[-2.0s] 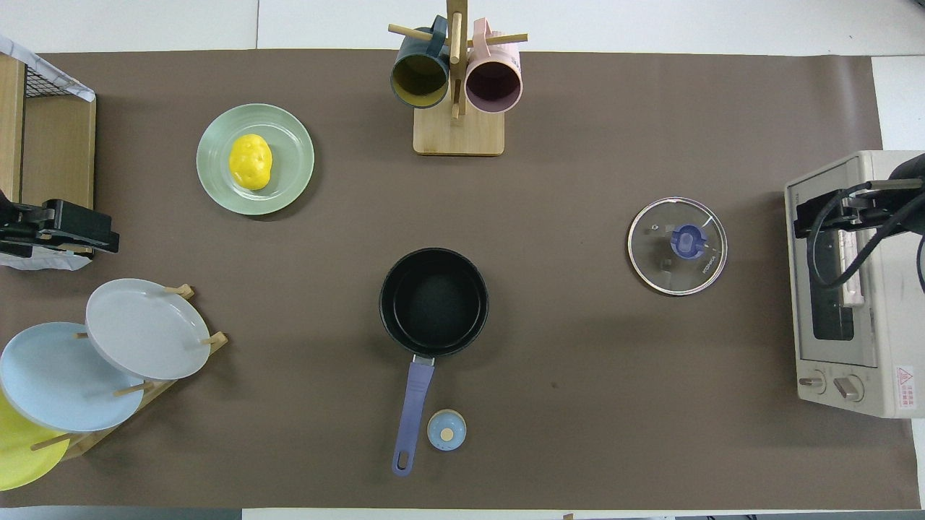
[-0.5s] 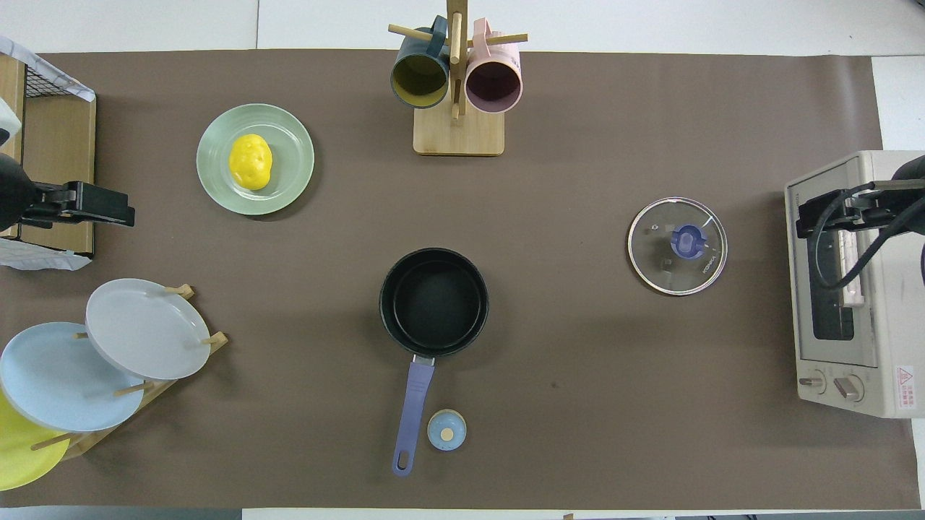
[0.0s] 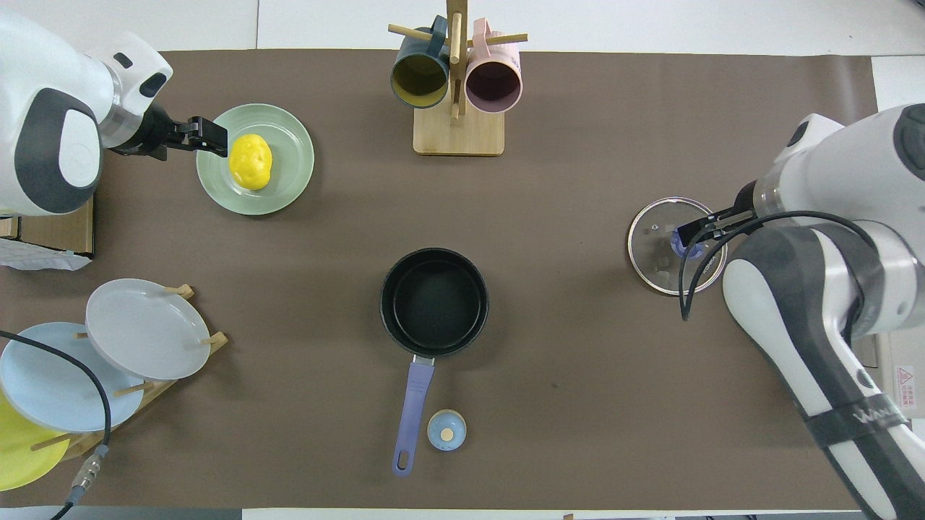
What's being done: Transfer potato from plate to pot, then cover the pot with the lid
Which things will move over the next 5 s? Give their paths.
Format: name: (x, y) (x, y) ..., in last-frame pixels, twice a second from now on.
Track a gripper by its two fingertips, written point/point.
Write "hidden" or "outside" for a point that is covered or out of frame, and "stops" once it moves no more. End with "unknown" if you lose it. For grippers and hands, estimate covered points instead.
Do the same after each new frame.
yellow potato: (250, 162) (250, 162) (250, 162) (244, 155) (245, 159) (281, 194) (409, 292) (421, 298) hidden hidden (437, 312)
glass lid with blue knob: (676, 246) (676, 246) (676, 246) (676, 246) (675, 246) (668, 245) (647, 240) stops
robot's left gripper: (224, 149)/(168, 153) (264, 152)/(212, 152) (269, 162)/(220, 161) (263, 159)/(229, 158) (264, 159)/(222, 161) (355, 237)/(310, 241) (428, 285)/(389, 288) (444, 297)/(407, 298) (456, 309)/(420, 310) (455, 311)/(419, 311) (443, 287)/(387, 289)
robot's right gripper: (740, 219)/(683, 236) (709, 221)/(659, 242) (714, 232)/(666, 248) (705, 237)/(666, 250) (701, 238)/(668, 250) (677, 230)/(642, 243) stops

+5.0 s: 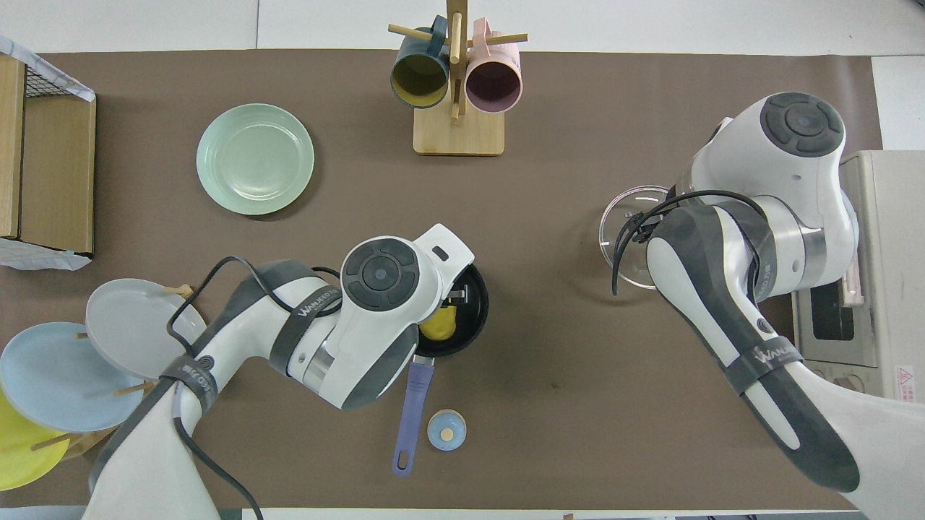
glass lid with blue knob: (652, 237) (577, 253) (499, 292) (441, 317) (439, 311) (438, 305) (435, 301) (432, 300) (432, 300) hidden (432, 300)
robot's left gripper: (435, 281)/(378, 284) (234, 211)/(162, 219) (138, 215)/(65, 218) (110, 233)/(33, 234) (79, 223)/outside (80, 224)/outside (89, 228)/(6, 228) (94, 229)/(12, 228) (98, 229)/(16, 228) (99, 229)/(17, 227) (109, 234)/(27, 232)
robot's right gripper: (675, 229)/(638, 238) (598, 247)/(556, 256) (498, 303)/(453, 310) (468, 316)/(426, 325) (455, 312)/(415, 321) (453, 307)/(413, 317) (451, 298)/(412, 308) (449, 295)/(410, 306) (452, 294)/(408, 306) (464, 276)/(403, 290) (629, 207)/(552, 224)

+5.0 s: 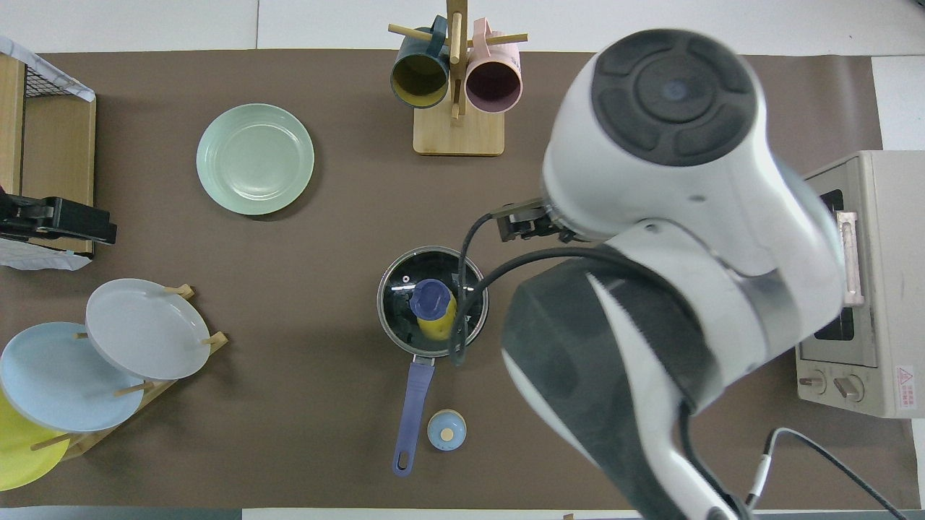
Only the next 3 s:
robot's right gripper: (618, 210)/(541, 226) (801, 186)/(723, 193) (844, 204)/(768, 205) (888, 208)/(808, 205) (883, 208)/(803, 206) (866, 216)/(786, 217) (867, 216)/(787, 217)

